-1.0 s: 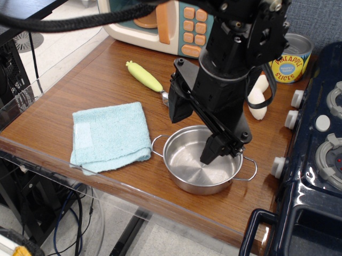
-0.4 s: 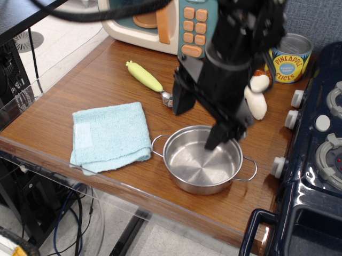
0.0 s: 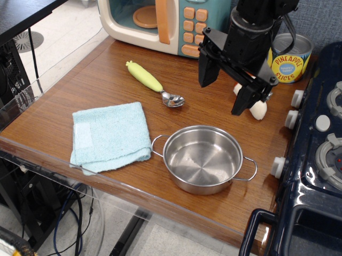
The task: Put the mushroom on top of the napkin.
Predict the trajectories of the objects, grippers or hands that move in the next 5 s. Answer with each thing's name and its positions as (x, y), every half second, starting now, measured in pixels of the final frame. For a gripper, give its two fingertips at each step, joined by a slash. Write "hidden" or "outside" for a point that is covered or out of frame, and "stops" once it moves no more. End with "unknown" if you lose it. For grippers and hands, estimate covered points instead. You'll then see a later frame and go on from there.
white plush mushroom with brown cap: (253, 94) (253, 94) (254, 94) (250, 91) (246, 94) (217, 79) (165, 67) (98, 111) (94, 136) (99, 132) (97, 131)
black robot gripper: (205, 85)/(236, 113) (223, 68)/(253, 90) (227, 71)/(254, 91) (233, 79)/(246, 88) (230, 86)/(237, 91) (200, 68)/(206, 73) (144, 53)/(151, 60) (78, 100)/(85, 106) (75, 125)/(81, 132) (76, 107)/(92, 124) (67, 69)/(97, 100)

